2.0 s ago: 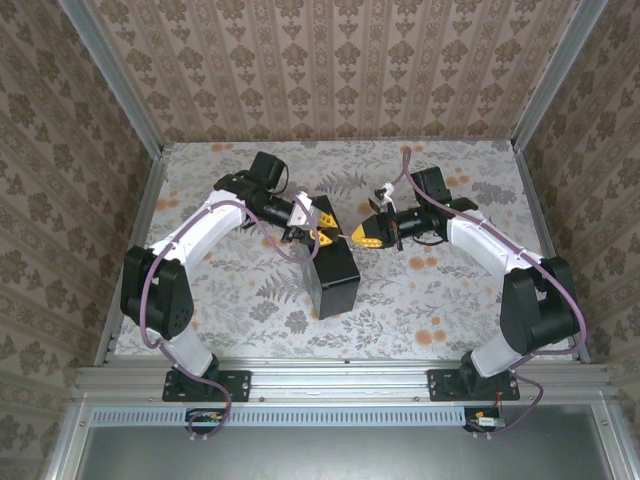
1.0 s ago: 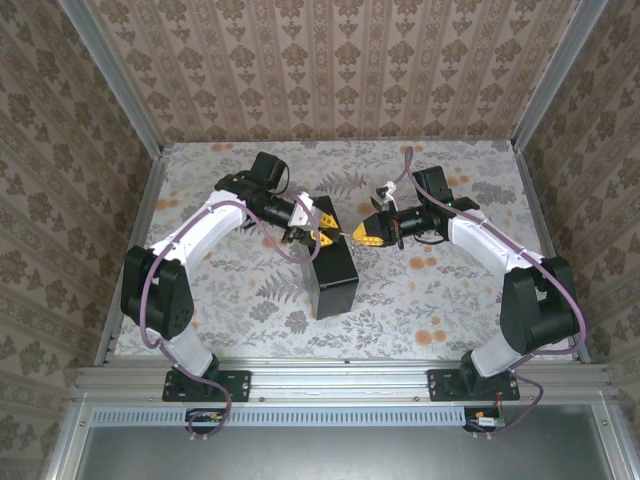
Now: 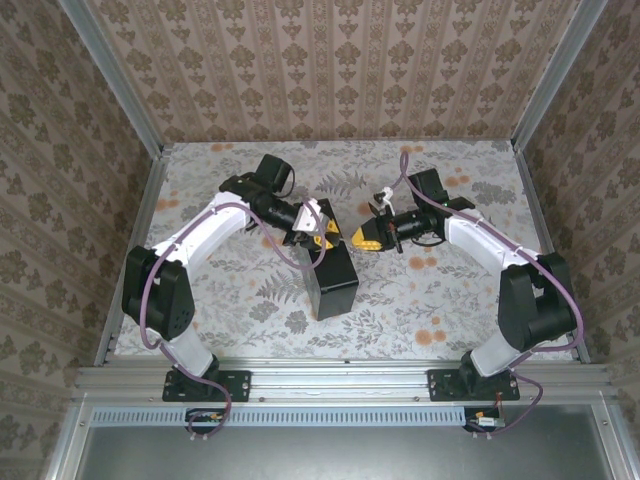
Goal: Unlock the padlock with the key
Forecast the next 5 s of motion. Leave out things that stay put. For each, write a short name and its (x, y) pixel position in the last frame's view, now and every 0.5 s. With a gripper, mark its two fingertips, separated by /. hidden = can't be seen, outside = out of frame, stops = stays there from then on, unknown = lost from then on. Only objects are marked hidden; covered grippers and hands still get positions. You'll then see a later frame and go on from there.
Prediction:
silver key on a ring: (350, 242) (348, 243) (347, 245) (346, 246) (343, 249) (343, 254) (344, 252) (345, 249) stops
robot's right gripper: (352, 243)/(352, 243) (349, 244)/(349, 244) (349, 246)/(349, 246) (347, 246)/(347, 246) (346, 252)/(346, 252) (345, 255)/(345, 255) (348, 251)/(348, 251) (349, 248)/(349, 248) (344, 242)/(344, 242) (340, 247)/(340, 247) (345, 242)/(345, 242)

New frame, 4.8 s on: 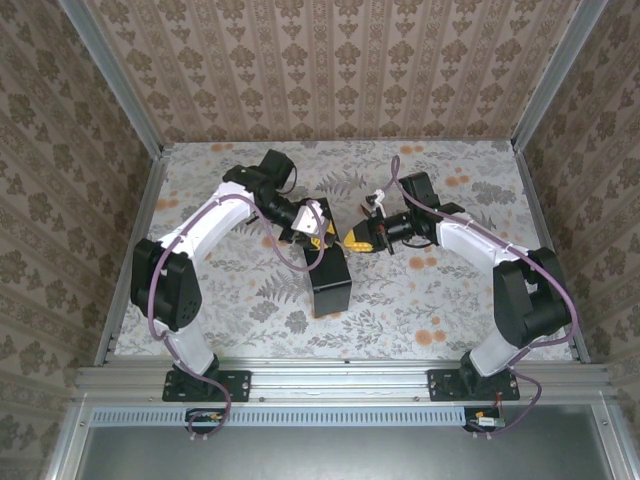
robot's right gripper: (345, 244)/(345, 244) (344, 243)/(344, 243) (340, 239)/(340, 239) (340, 235)/(340, 235) (339, 232)/(339, 232) (340, 232)/(340, 232) (339, 231)/(339, 231) (337, 231)/(337, 231) (337, 229)/(339, 234) (345, 225)/(349, 234) (354, 231)/(357, 237)

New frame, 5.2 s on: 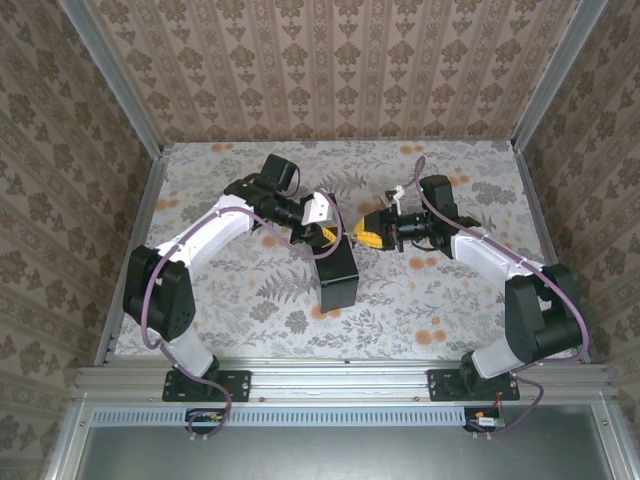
robot's right gripper: (355, 231)/(357, 237) (355, 232)/(357, 236) (353, 233)/(354, 235) (351, 235)/(351, 235) (344, 234)/(344, 234) (361, 219)/(366, 226) (351, 230)/(358, 217) (344, 237)/(348, 222) (341, 240)/(345, 226) (339, 240)/(342, 230) (340, 235)/(341, 234)

